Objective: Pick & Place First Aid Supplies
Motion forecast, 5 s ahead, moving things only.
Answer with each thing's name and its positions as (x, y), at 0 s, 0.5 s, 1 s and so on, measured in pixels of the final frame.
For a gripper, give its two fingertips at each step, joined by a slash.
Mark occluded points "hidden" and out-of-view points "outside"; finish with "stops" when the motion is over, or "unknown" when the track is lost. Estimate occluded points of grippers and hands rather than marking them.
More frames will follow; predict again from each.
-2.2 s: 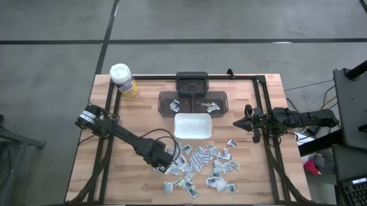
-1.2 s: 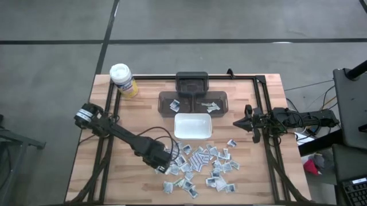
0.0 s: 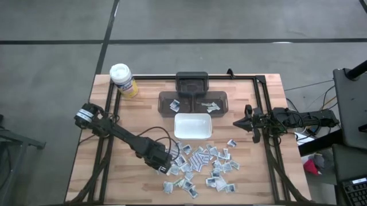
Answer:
robot's left gripper: (156, 166)/(158, 167) (156, 167)/(158, 168) (156, 168)/(157, 169) (158, 169)/(158, 169) (156, 168)/(156, 168) (153, 167)/(154, 167) (153, 171)/(156, 172) stops

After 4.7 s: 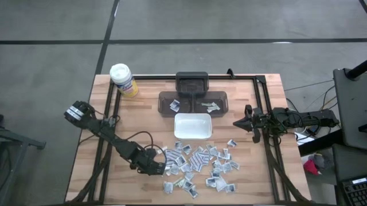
small white first aid packet: hidden hidden (160, 171) (160, 172) hidden hidden (174, 104) (175, 96) (176, 89) (175, 101) (174, 105)
robot's left gripper: (154, 174)/(157, 174) (156, 173)/(159, 173) (156, 173)/(159, 173) (158, 173)/(158, 173) (153, 178)/(153, 178) (160, 151)/(160, 151) (164, 111)/(164, 111) (171, 89)/(171, 89) (173, 92)/(173, 92) (170, 104)/(170, 104) (169, 105)/(169, 105)

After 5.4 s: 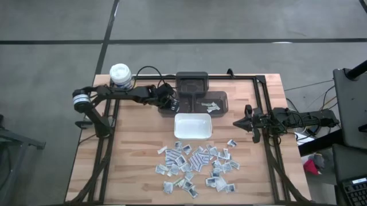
robot's left gripper: (171, 106)/(171, 106) (171, 106)/(171, 106) (173, 108)/(176, 109) (175, 133)/(178, 134) (172, 152)/(176, 153) (173, 156)/(177, 157) (181, 180)/(184, 181) (168, 192)/(172, 194) (166, 188)/(170, 190) (166, 187)/(170, 190) (162, 189)/(166, 191)

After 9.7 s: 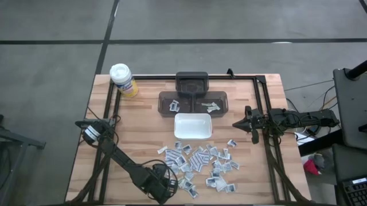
small white first aid packet: (171, 184) (171, 184) (171, 184) hidden hidden hidden hidden (183, 106) hidden (177, 103) (175, 107)
robot's left gripper: (165, 184)/(168, 185) (166, 184)/(168, 185) (166, 184)/(167, 184) (168, 185)/(168, 185) (180, 180)/(180, 180) (188, 150)/(188, 150) (185, 120)/(185, 120) (177, 100)/(177, 100) (174, 98)/(174, 98) (173, 100)/(173, 100) (171, 105)/(171, 105)

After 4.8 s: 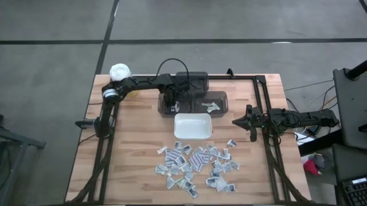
robot's left gripper: (170, 105)/(170, 105) (170, 105)/(170, 105) (168, 104)/(169, 107) (163, 98)/(165, 102) (162, 114)/(165, 118) (160, 144)/(164, 147) (158, 157)/(161, 161) (157, 167)/(160, 171) (156, 162)/(158, 167) (156, 165)/(157, 169) (157, 166)/(159, 169)

